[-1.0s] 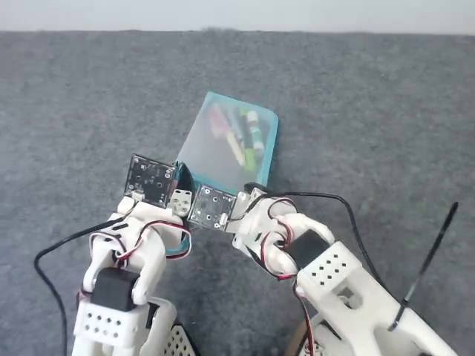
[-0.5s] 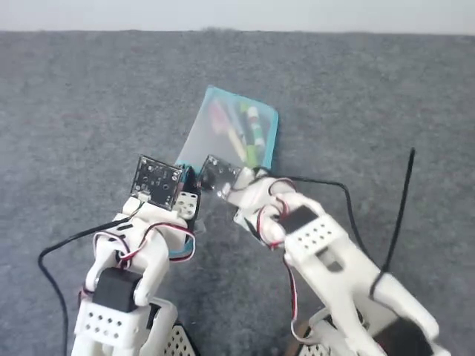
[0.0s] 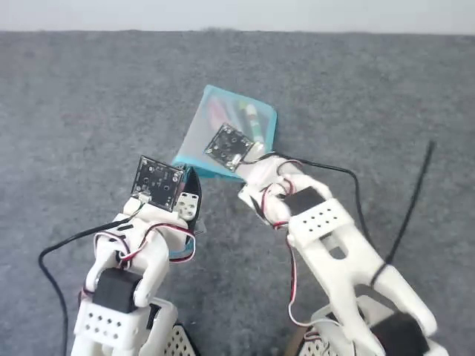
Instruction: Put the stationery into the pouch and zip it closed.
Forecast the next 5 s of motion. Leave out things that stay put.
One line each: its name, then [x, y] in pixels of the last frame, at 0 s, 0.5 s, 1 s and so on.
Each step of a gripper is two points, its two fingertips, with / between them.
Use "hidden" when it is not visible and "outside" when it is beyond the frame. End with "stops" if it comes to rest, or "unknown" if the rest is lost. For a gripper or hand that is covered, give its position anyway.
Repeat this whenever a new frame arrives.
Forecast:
translucent blue-trimmed zip pouch: [229, 136] [258, 145] [266, 147] [274, 144] [279, 151] [280, 163] [279, 168] stops
left gripper: [186, 166]/[192, 167] [184, 163]/[191, 164] [185, 167]/[191, 168] [188, 177]/[213, 179] [191, 183]/[227, 186] [188, 181]/[224, 183] [164, 170]/[200, 171] [152, 162]/[187, 163] [155, 167]/[190, 169] [157, 182]/[182, 183] [157, 190]/[161, 190]
right gripper: [246, 163]/[250, 159] [278, 162]/[282, 158] [288, 163]/[292, 159] [294, 164]/[299, 160] [293, 180]/[298, 176] [287, 198]/[321, 174] [301, 205]/[331, 185] [325, 210]/[335, 204] [336, 215]/[342, 213] [335, 219]/[340, 217] [335, 220]/[340, 217]

